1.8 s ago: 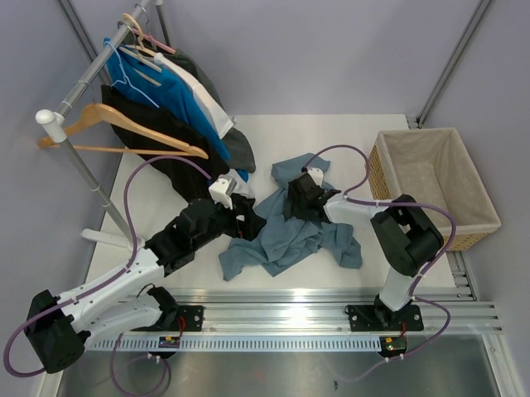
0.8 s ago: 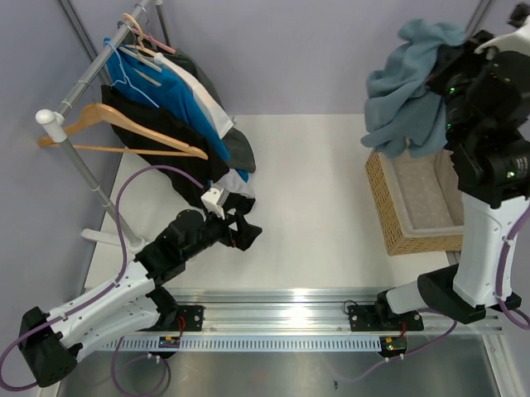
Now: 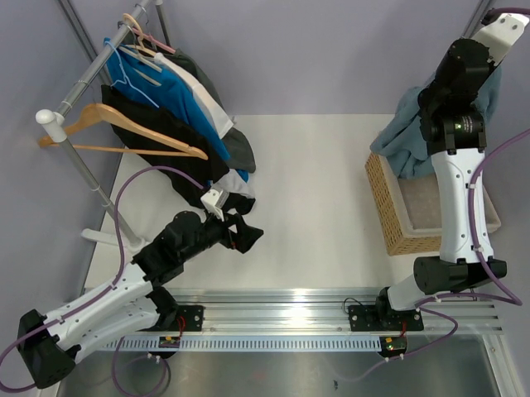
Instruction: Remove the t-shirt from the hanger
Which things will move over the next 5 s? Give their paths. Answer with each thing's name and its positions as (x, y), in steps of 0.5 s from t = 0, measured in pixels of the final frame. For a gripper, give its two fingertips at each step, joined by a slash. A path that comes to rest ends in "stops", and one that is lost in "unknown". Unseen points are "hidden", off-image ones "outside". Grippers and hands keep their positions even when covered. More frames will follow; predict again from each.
grey-blue t-shirt: (432, 126) (425, 163) (430, 186) (428, 191) stops
robot's left gripper: (241, 219)/(263, 231) (242, 219)/(263, 232) (242, 220)/(263, 233) (242, 220)/(263, 233) (241, 219)/(263, 232) (237, 217)/(260, 229) (228, 210)/(254, 218) (236, 136)/(273, 142) (173, 116)/(206, 107) (150, 127)/(180, 114) (145, 130)/(171, 117)
robot's right gripper: (481, 64)/(482, 64) (487, 132)/(487, 132) (494, 160)/(494, 161) (427, 162)/(428, 163) (407, 179)/(412, 187) (437, 120)/(454, 147) (318, 149)/(343, 159) (309, 187)/(331, 189) (300, 192)/(319, 193) (294, 196)/(313, 196) (290, 200)/(308, 200)

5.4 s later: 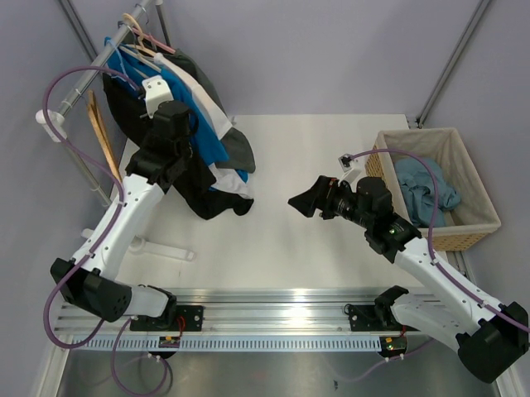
black t-shirt: (172, 154) (175, 152) (180, 154) (185, 175) (201, 197) (208, 210) (209, 216) (210, 221) (235, 224) (274, 227) (300, 231)
light blue wire hanger: (135, 93) (137, 83) (149, 87) (151, 117) (178, 153) (201, 181) (205, 190) (207, 198) (241, 187) (285, 170) (302, 167)
large wooden hanger: (104, 141) (117, 147) (111, 149) (118, 145) (122, 145) (109, 147) (111, 153) (115, 153) (114, 149) stops
robot's left gripper: (164, 123)/(166, 122) (162, 115)/(163, 115) (167, 114)/(167, 114) (172, 156)/(172, 156) (191, 192)/(192, 192) (210, 216)/(210, 216) (214, 232)/(214, 232) (213, 233)/(213, 233) (207, 231)/(218, 245) (219, 208)/(232, 219) (247, 185)/(262, 190)
robot's right gripper: (290, 201)/(308, 200) (289, 202)/(307, 201) (289, 201)/(307, 200) (289, 201)/(307, 200) (289, 200)/(307, 198) (274, 175)/(287, 162) (218, 171)/(227, 159) (209, 168)/(211, 166) (235, 165)/(235, 165) (315, 111)/(315, 111) (309, 100)/(309, 100)

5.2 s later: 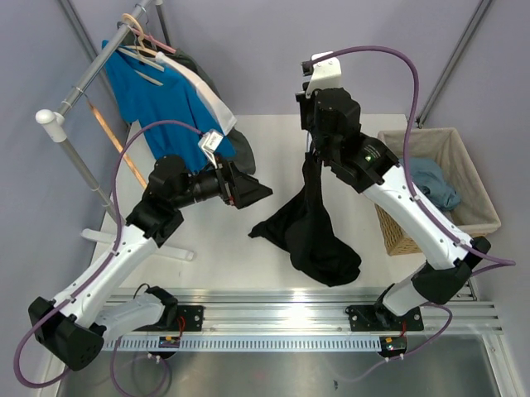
black t-shirt: (312, 233) (312, 210) (311, 208) (307, 202) (300, 190) (294, 180) (290, 180) (288, 182) (284, 191) (301, 196) (298, 205)
light blue wire hanger: (311, 165) (313, 133) (318, 122) (327, 111) (330, 110) (333, 109) (334, 107) (340, 104) (358, 101) (360, 97) (363, 103)
robot's left gripper: (260, 181)/(272, 190) (275, 191)/(285, 210) (286, 192)/(294, 198) (278, 195)/(278, 195) (257, 192)/(257, 192) (237, 193)/(237, 193) (223, 190)/(223, 190) (214, 191)/(214, 191) (202, 195)/(202, 195) (264, 182)/(264, 182) (273, 177)/(281, 179)
robot's right gripper: (310, 98)/(310, 98) (318, 79)/(318, 79) (317, 78)/(317, 78) (355, 57)/(355, 57) (356, 60)/(356, 60) (351, 72)/(351, 72) (355, 70)/(355, 70) (364, 67)/(364, 67) (385, 54)/(385, 54) (363, 54)/(363, 54) (360, 52)/(360, 52)

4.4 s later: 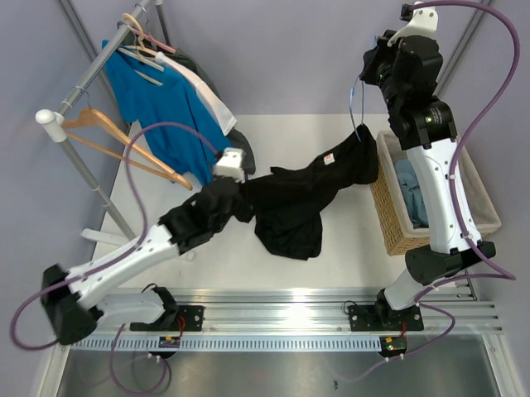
black t-shirt: (301, 194) (299, 203) (299, 207) stops
light blue wire hanger: (359, 96) (362, 102) (352, 124) (330, 157) (315, 170) (309, 170) (304, 173) (290, 183) (258, 193) (221, 188) (176, 194)
large wooden hanger: (119, 146) (121, 148) (120, 147) (116, 147) (115, 147) (116, 148) (116, 149) (118, 150) (118, 154) (119, 154) (121, 157)
robot's left gripper: (249, 186)/(249, 186) (274, 179)/(274, 179) (269, 171)/(297, 181) (258, 147)/(284, 162) (284, 167)/(308, 179) (284, 171)/(290, 174) (285, 174)/(285, 174) (274, 186)/(274, 186) (235, 205)/(235, 205) (198, 204)/(198, 204) (153, 216)/(153, 216)
robot's right gripper: (368, 54)/(368, 54) (364, 51)/(364, 51) (352, 85)/(352, 85) (330, 112)/(330, 112) (325, 110)/(325, 110) (316, 116)/(316, 116) (313, 117)/(313, 117) (287, 125)/(319, 117) (309, 120)/(347, 116) (313, 126)/(350, 121) (314, 128)/(351, 124)

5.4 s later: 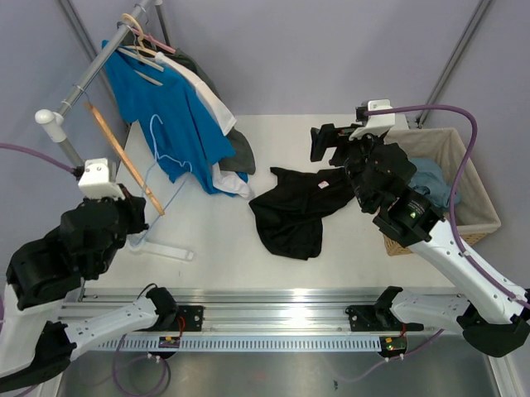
light blue wire hanger: (158, 183) (155, 145) (172, 146) (199, 167) (175, 157) (149, 146) (124, 135) (129, 129) (132, 118) (130, 105) (128, 98)
large wooden hanger: (123, 156) (128, 137) (123, 132) (113, 134) (114, 133) (115, 132) (116, 131) (111, 132) (109, 133) (108, 135) (107, 138)
robot's left gripper: (144, 198)/(144, 198) (145, 154)/(145, 154) (159, 169)/(159, 169) (181, 184)/(181, 184) (153, 173)/(153, 173) (123, 167)/(123, 167) (103, 164)/(103, 164) (114, 163)/(114, 163) (136, 133)/(136, 133) (133, 112)/(133, 112) (139, 116)/(139, 116)
robot's right gripper: (313, 128)/(351, 124) (307, 132)/(344, 128) (307, 134)/(344, 129) (306, 135)/(343, 130) (307, 136)/(344, 131) (307, 136)/(343, 131) (304, 137)/(340, 132) (300, 140)/(336, 133) (299, 141)/(334, 134) (297, 143)/(332, 135) (294, 143)/(329, 135)

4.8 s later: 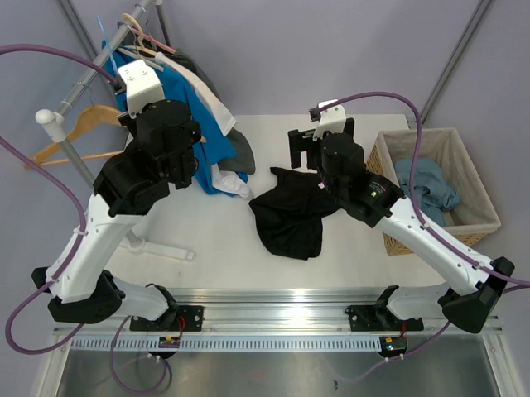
black t-shirt: (300, 208) (300, 208) (300, 208) (300, 208) (300, 208) (300, 208) (298, 207) (291, 205) (330, 142) (403, 122) (457, 149)
light blue wire hanger: (128, 95) (126, 103) (132, 106) (138, 111) (121, 103) (131, 104) stops
robot's left gripper: (141, 113)/(141, 113) (133, 122)/(133, 122) (133, 128)/(140, 124) (116, 134)/(148, 117) (163, 121)/(200, 116) (230, 182)/(259, 189) (236, 196)/(263, 205) (219, 194)/(247, 200) (211, 192)/(239, 198) stops
robot's right gripper: (295, 143)/(330, 135) (294, 144)/(328, 137) (295, 144)/(330, 137) (293, 145)/(328, 138) (290, 148)/(324, 141) (295, 168)/(322, 171) (284, 203)/(309, 206) (289, 201)/(290, 201) (311, 147)/(311, 147) (453, 60)/(453, 60) (454, 119)/(454, 119)

